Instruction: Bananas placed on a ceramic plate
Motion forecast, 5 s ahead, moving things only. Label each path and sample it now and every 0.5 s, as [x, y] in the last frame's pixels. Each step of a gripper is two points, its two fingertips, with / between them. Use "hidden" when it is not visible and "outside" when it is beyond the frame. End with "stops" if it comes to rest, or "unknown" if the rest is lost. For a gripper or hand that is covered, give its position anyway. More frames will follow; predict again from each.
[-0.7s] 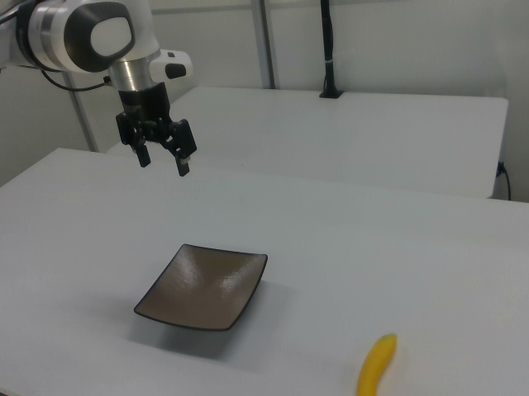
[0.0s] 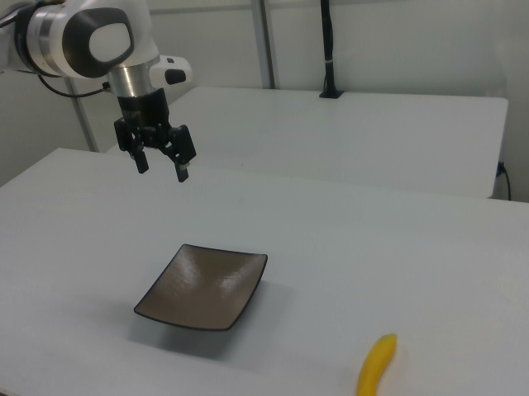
yellow banana: [370, 377] [370, 377] [370, 377] [370, 377] [370, 377] [370, 377] [369, 377] [363, 373] [340, 349] [317, 325] [268, 294]
gripper: [183, 179]/[147, 171] [190, 189]/[153, 183] [244, 208]/[200, 207] [314, 248]/[267, 245] [367, 300]/[315, 298] [386, 350]/[332, 348] [386, 384]/[334, 380] [378, 392]/[352, 390] [371, 384]/[353, 383] [339, 339]/[322, 337] [279, 289]/[264, 286]

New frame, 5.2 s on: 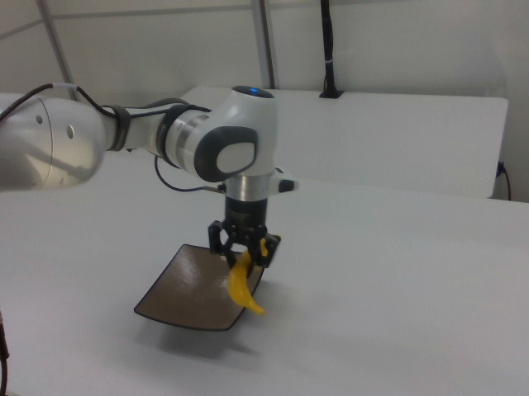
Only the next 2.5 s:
yellow banana: [241, 279] [212, 283] [203, 285] stops
gripper: [252, 278]/[238, 275] [236, 269]/[209, 260] [242, 256]/[205, 244] [213, 199]/[178, 188] [171, 180]/[137, 170] [170, 187]/[137, 180]

